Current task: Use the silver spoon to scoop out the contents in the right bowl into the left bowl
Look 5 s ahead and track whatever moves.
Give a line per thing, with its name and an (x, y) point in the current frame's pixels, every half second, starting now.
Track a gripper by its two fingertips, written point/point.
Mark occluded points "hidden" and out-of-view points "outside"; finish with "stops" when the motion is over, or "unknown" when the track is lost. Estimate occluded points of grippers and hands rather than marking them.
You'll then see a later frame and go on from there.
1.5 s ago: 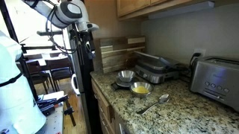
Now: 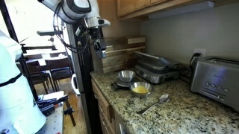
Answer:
gripper: (105, 57)/(100, 57) (111, 61)/(105, 61) (113, 62)/(107, 61) (123, 68)/(114, 66) (130, 75)/(120, 71) (132, 77)/(122, 73) (144, 87)/(132, 81) (149, 95)/(136, 87) (152, 96)/(139, 88) (167, 105)/(151, 97) (172, 111)/(155, 102)

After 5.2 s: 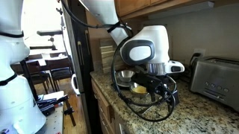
silver spoon: (154, 104) (154, 104) (154, 104) (154, 104) (155, 106) (156, 107) (157, 109) stops
gripper: (170, 111)/(154, 102) (168, 110)/(153, 102) (169, 112)/(153, 103) (170, 112)/(154, 103) (173, 117)/(155, 107) (175, 118)/(157, 108) (170, 113)/(152, 105) (169, 112)/(151, 105) (169, 109)/(151, 103) (168, 111)/(153, 105) (169, 110)/(155, 105)

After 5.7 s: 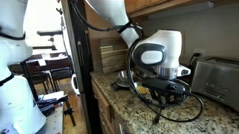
silver spoon: (161, 110) (161, 110) (156, 106) (156, 97) (158, 92) (160, 99) (161, 107) (160, 110) stops
gripper: (164, 109)/(162, 108) (164, 109)/(162, 108) (158, 107)/(156, 106) (160, 99)/(158, 98) (159, 90)/(157, 89) (163, 100)/(161, 99) (163, 107)/(161, 106) (163, 109)/(161, 108) (164, 110)/(161, 108) (172, 109)/(164, 103) (176, 112)/(159, 103)

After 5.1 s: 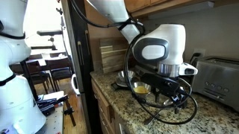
silver spoon: (160, 111) (160, 111) (160, 111) (160, 111) (160, 108) (158, 101) (151, 92) (143, 88) (140, 85) stops
gripper: (176, 112)/(158, 103) (173, 114)/(156, 105) (166, 114)/(157, 109) (162, 111)/(161, 111) (162, 111)/(161, 111) (161, 103)/(160, 102) (154, 92)/(152, 92) (146, 88)/(144, 88) (140, 88)/(139, 87) stops

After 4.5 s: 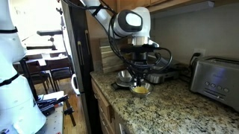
silver spoon: (138, 84) (138, 85) (140, 85) (142, 83) (144, 84) (144, 86) (145, 86) (144, 87) stops
gripper: (140, 86)/(139, 86) (140, 87)/(139, 87) (141, 88)/(140, 87) (144, 86)/(143, 86) (145, 87)/(144, 87) (146, 90)/(145, 90) (148, 89)/(147, 89) (147, 89)/(146, 89) (146, 89)/(145, 89) (145, 91)/(144, 91) (145, 92)/(144, 92)

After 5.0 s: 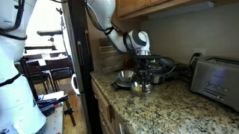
silver spoon: (143, 88) (143, 88) (143, 88) (143, 88) (142, 88) (142, 88) (141, 80) (138, 75) (134, 72) (131, 70) (131, 70)
gripper: (145, 92)/(144, 92) (145, 92)/(144, 92) (145, 93)/(144, 92) (145, 91)/(144, 91) (143, 90)/(142, 90) (143, 89)/(141, 89) (143, 83)/(142, 83) (141, 75)/(140, 75) (137, 72)/(136, 72) (133, 72)/(132, 72) (132, 71)/(131, 71)

